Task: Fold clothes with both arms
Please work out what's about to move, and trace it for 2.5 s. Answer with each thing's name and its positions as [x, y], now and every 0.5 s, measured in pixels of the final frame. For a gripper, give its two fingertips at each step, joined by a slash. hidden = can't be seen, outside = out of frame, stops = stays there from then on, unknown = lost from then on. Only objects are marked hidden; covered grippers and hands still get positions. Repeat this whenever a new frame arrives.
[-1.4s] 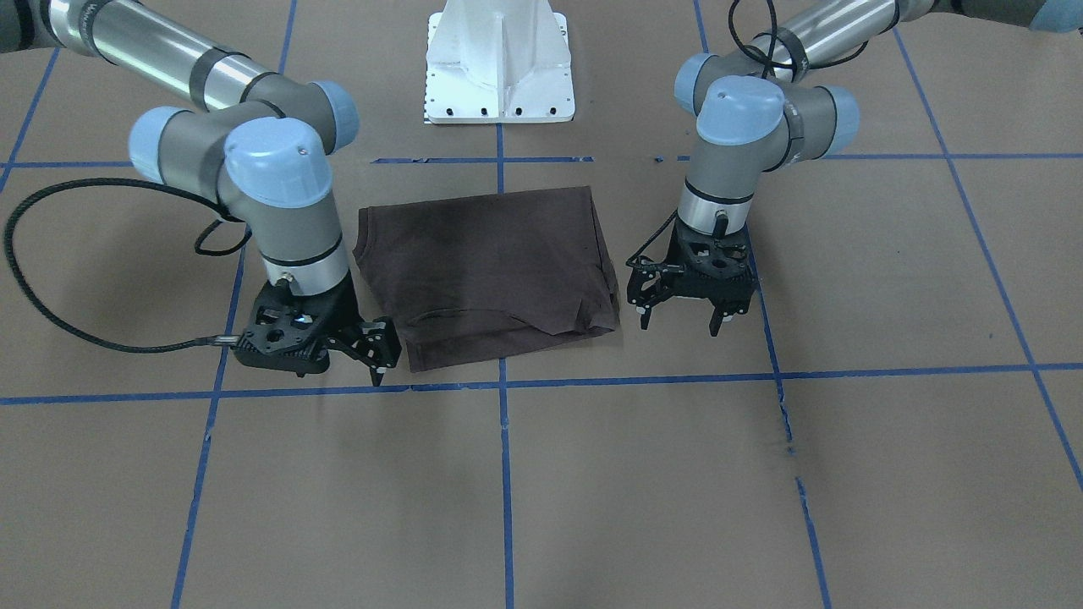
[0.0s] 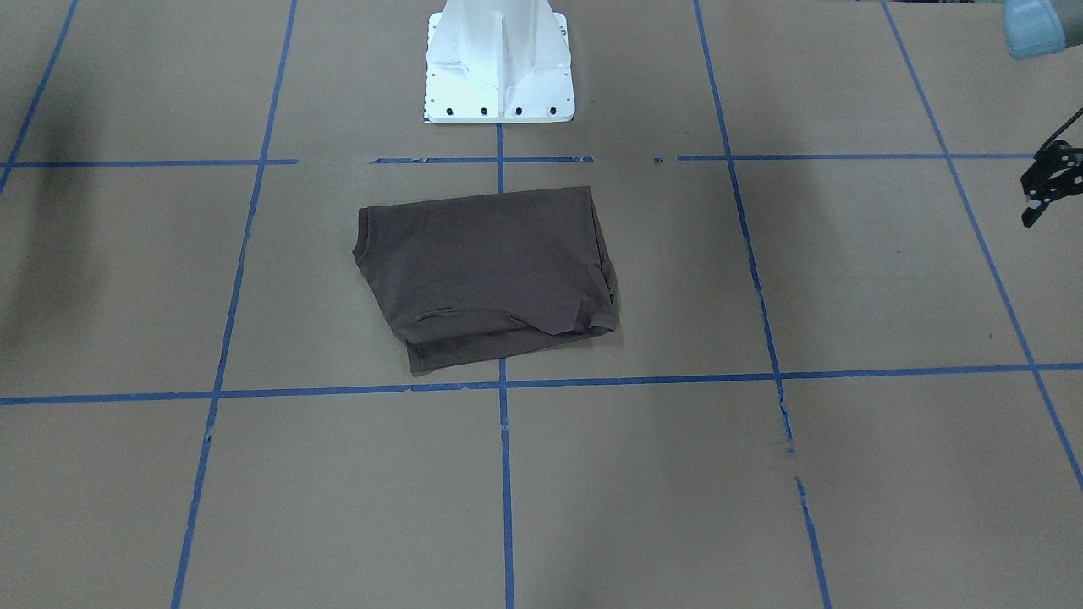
robot's left gripper: outside/[1029, 225] outside/[1072, 177] outside/[1070, 157] outside stops

